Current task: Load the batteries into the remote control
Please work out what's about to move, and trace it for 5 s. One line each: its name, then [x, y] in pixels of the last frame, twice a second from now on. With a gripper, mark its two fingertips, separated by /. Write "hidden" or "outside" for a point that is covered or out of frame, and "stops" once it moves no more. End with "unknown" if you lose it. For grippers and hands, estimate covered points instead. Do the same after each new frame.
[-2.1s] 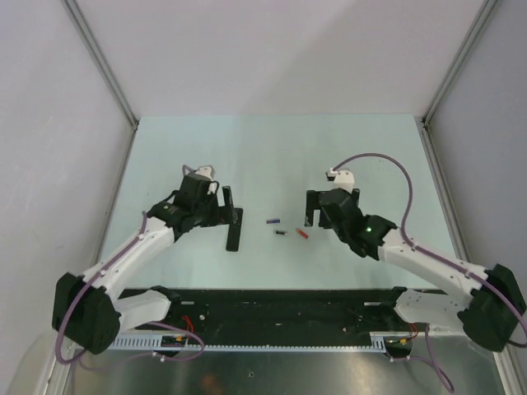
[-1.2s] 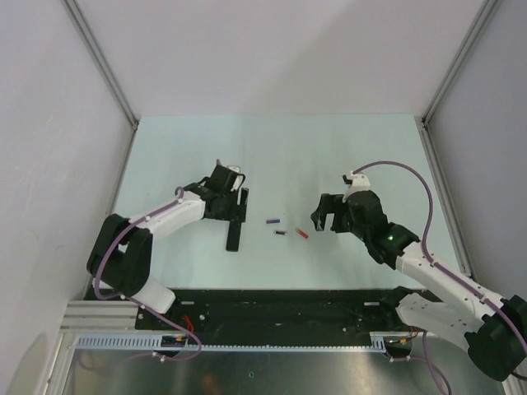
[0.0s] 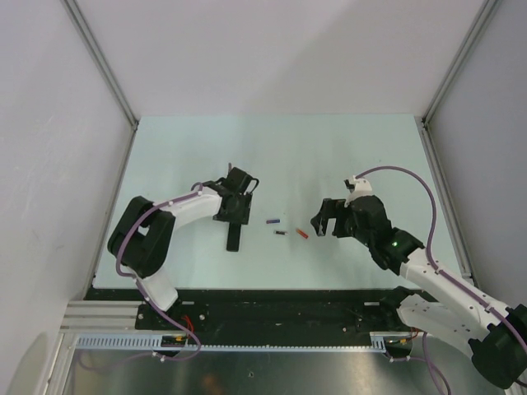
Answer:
black remote control: [235, 230] [235, 230] [239, 214] [270, 187] [275, 178] [274, 184] [279, 188] [285, 187] [291, 186] [293, 190] [291, 196]
black battery cover: [233, 242] [233, 242] [236, 228] [266, 206] hidden hidden hidden hidden [289, 210] [290, 214] [291, 220]
robot's left gripper: [226, 219]/[243, 222] [229, 221]/[241, 223] [236, 205]/[246, 206] [271, 174]/[278, 177] [278, 163]/[277, 169] [275, 171]/[270, 180] [286, 174]/[281, 181] [298, 172]/[292, 178] [299, 170]/[294, 175] [302, 172]/[293, 178] [303, 175]/[293, 182]
robot's right gripper: [313, 220]/[338, 218] [313, 220]/[338, 218] [311, 219]/[336, 217] [305, 202]/[319, 200] [303, 194]/[300, 187] [294, 192]/[284, 192] [288, 198]/[277, 194] [287, 204]/[276, 197] [286, 206]/[281, 203] [287, 211]/[283, 208] [286, 212]/[285, 212]

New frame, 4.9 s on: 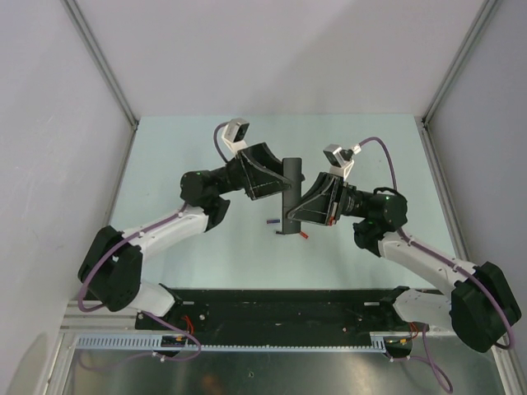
black remote control: [291, 196] [288, 196] [281, 202] [275, 205] [272, 204] [269, 207] [267, 208] [272, 210] [274, 210] [274, 207] [273, 206]
black battery cover: [291, 220] [289, 219] [283, 223] [279, 225] [277, 223] [275, 224] [274, 225] [279, 228] [280, 228] [279, 225] [279, 224]
robot's left gripper: [303, 175]/[294, 181] [288, 179]/[281, 188] [286, 190]/[283, 198] [285, 199]/[284, 201] [282, 202]/[282, 203] [274, 199]/[275, 199] [270, 201]/[270, 200] [279, 205]/[279, 204] [281, 204]/[282, 204] [281, 200]/[281, 200] [280, 198]/[281, 198]
robot's right gripper: [285, 212]/[285, 212] [283, 212]/[283, 211] [278, 218]/[278, 217] [272, 222]/[273, 221] [273, 222]/[279, 214] [286, 226]/[306, 216] [289, 222]/[313, 214] [276, 221]/[298, 214] [277, 211]/[299, 207] [273, 217]/[283, 216] [273, 217]/[276, 218]

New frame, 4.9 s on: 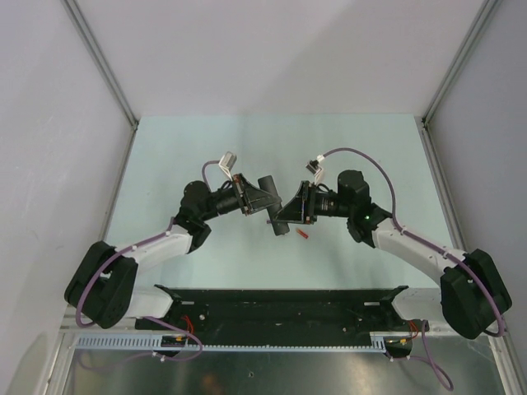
black remote control: [273, 206] [274, 205] [274, 205] [273, 205] [273, 204] [273, 201] [268, 185] [258, 180] [242, 192] [236, 214] [236, 226]
black battery cover: [279, 224] [280, 223] [279, 224] [278, 224] [278, 223] [276, 225] [265, 240] [261, 244] stops
robot's left gripper: [280, 198]/[281, 198] [281, 197]/[281, 196] [281, 197]/[281, 196] [280, 197]/[280, 196] [280, 196]/[280, 196] [280, 195]/[280, 195] [273, 173]/[274, 172] [271, 170]/[271, 169] [246, 185]/[247, 185] [240, 210]/[240, 209] [242, 218]/[242, 218]
robot's right gripper: [273, 217]/[277, 218] [274, 217]/[275, 218] [274, 218]/[275, 218] [273, 219]/[274, 219] [273, 218]/[274, 218] [273, 217]/[274, 218] [275, 235]/[277, 236] [279, 227]/[281, 228] [290, 242]/[297, 241] [307, 224]/[317, 222] [301, 234]/[310, 230]

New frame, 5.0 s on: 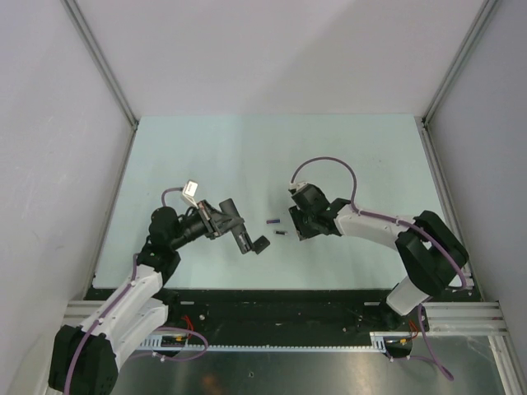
black remote control: [236, 226] [236, 226] [236, 227] [236, 226] [236, 226] [236, 226] [236, 226] [236, 228] [236, 228] [238, 231] [241, 238]
robot's left gripper: [242, 219]/[242, 218] [242, 219]/[243, 219] [242, 220]/[243, 220] [243, 219]/[243, 219] [242, 219]/[243, 219] [242, 219]/[242, 219] [242, 219]/[243, 219] [242, 220]/[243, 220] [242, 221]/[243, 221] [244, 224]/[245, 224] [248, 232]/[248, 232]
robot's right gripper: [300, 234]/[309, 230] [301, 236]/[310, 232] [301, 236]/[310, 232] [299, 230]/[308, 227] [285, 225]/[293, 221] [279, 219]/[287, 216] [291, 223]/[299, 220] [298, 229]/[305, 226] [299, 233]/[305, 230] [302, 227]/[303, 227] [298, 218]/[299, 216]

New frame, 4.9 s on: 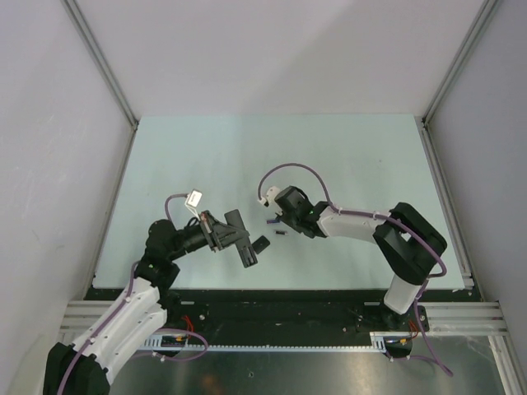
robot's right gripper: [298, 219]/[299, 217] [301, 213]/[301, 212] [301, 217]/[303, 213] [298, 211]/[304, 203] [305, 191]/[332, 195] [295, 206]/[317, 217] [294, 213]/[315, 221] [295, 213]/[313, 220] [295, 210]/[311, 216] stops

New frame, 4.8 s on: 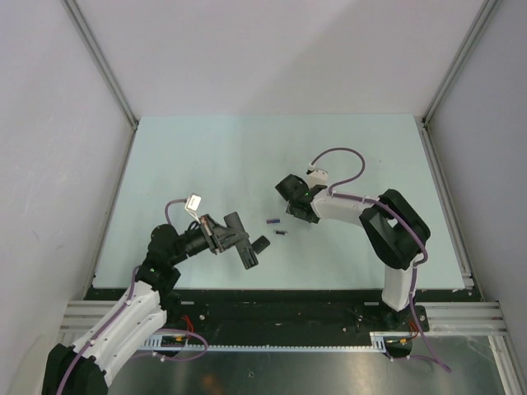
robot's right gripper: [298, 210]/[313, 215] [299, 211]/[312, 214] [300, 211]/[311, 213] [293, 211]/[304, 207] [284, 216]/[292, 208] [284, 216]/[292, 207] [282, 216]/[296, 204] [285, 197]/[305, 196] [295, 205]/[308, 213] [293, 212]/[304, 220] [287, 205]/[297, 211]

